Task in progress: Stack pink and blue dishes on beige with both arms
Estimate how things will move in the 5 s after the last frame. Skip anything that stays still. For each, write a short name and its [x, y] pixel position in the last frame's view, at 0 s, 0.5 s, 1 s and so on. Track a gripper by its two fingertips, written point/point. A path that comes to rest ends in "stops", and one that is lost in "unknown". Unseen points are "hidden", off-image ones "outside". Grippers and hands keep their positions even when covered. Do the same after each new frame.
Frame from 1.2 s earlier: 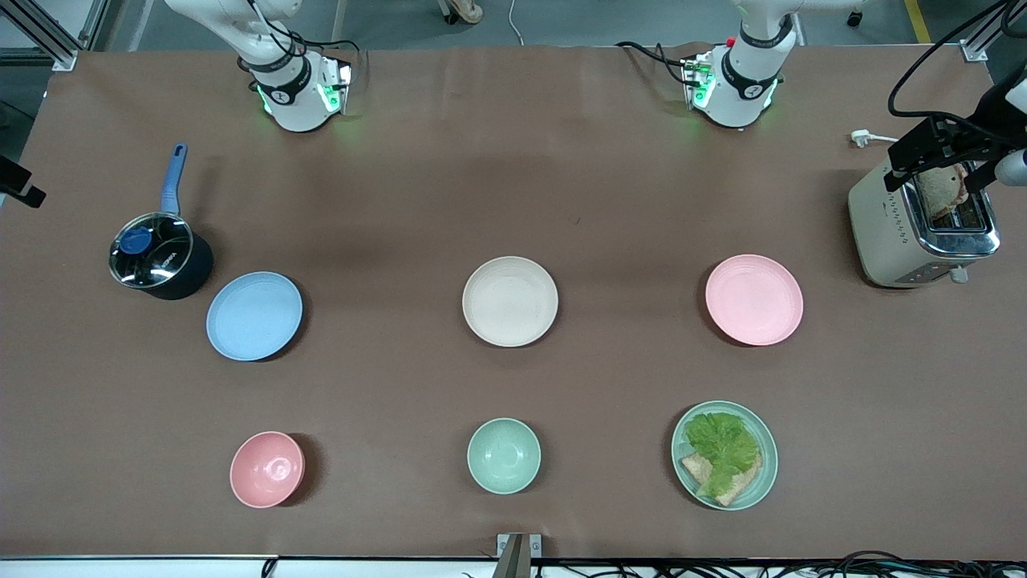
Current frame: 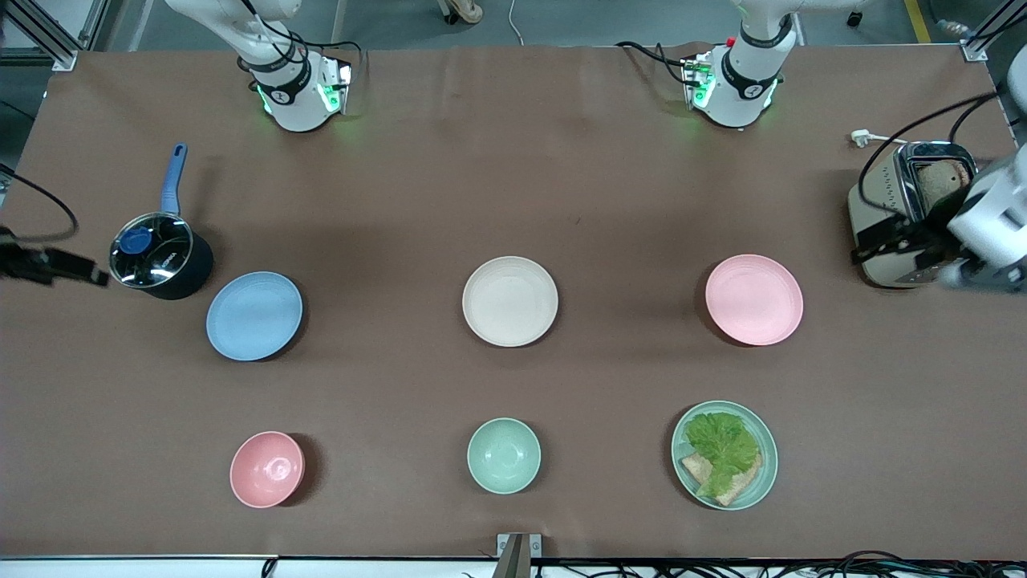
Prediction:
blue plate: [254, 316] [254, 316] [254, 316] [257, 316] [232, 317] [235, 321] [281, 319] [336, 303] [393, 288] [452, 287] [493, 299]
pink plate: [754, 299] [754, 299] [754, 299] [754, 299] [748, 303] [668, 290] [556, 291] [521, 300] [506, 305] stops
robot's left gripper: [856, 258]/[914, 263] [823, 286]/[866, 296] [794, 306]/[825, 312] [788, 313]/[803, 316] [795, 317]/[796, 318] [725, 298]/[726, 299] [597, 295]/[599, 296] [540, 303]/[542, 303] [551, 302]/[557, 303] [558, 293]/[591, 300] [669, 303]/[718, 305]
robot's right gripper: [56, 280]/[106, 281] [149, 326]/[186, 319] [196, 324]/[223, 315] [218, 319]/[224, 317] [192, 320]/[194, 320] [175, 320]/[177, 320] [232, 312]/[234, 312] [288, 298]/[290, 298] [339, 282]/[342, 283] [407, 278]/[409, 278] [453, 291]/[456, 291]

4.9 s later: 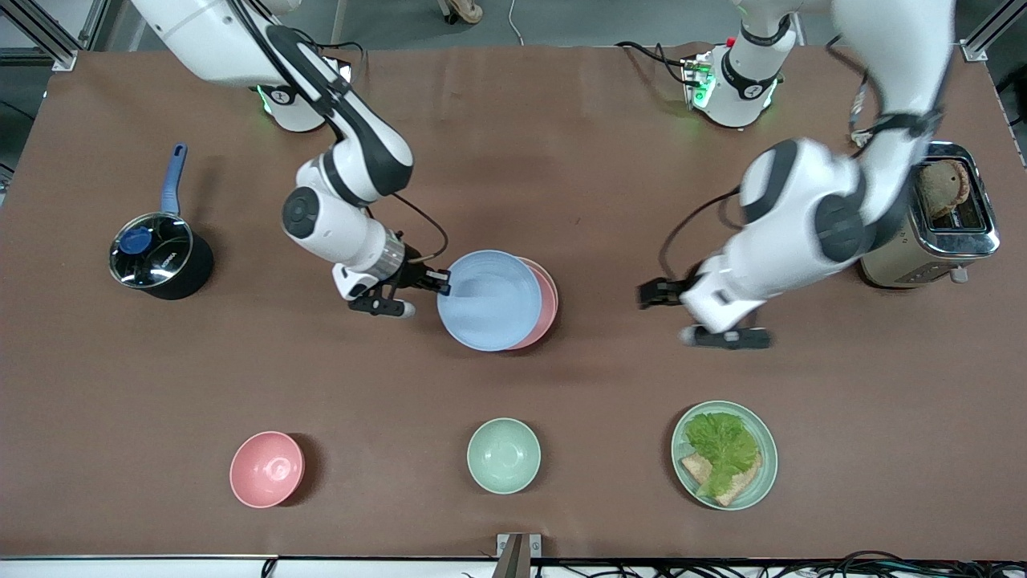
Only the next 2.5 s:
robot's left gripper: [639, 303]/[686, 307] [762, 281]/[820, 284] [843, 229]/[911, 233] [898, 210]/[971, 211] [900, 207]/[972, 207] [902, 201]/[975, 201]
robot's right gripper: [445, 290]/[448, 291] [464, 286]/[466, 286] [458, 284]/[469, 285] [363, 298]/[404, 303] [129, 268]/[180, 288] outside/[41, 216]

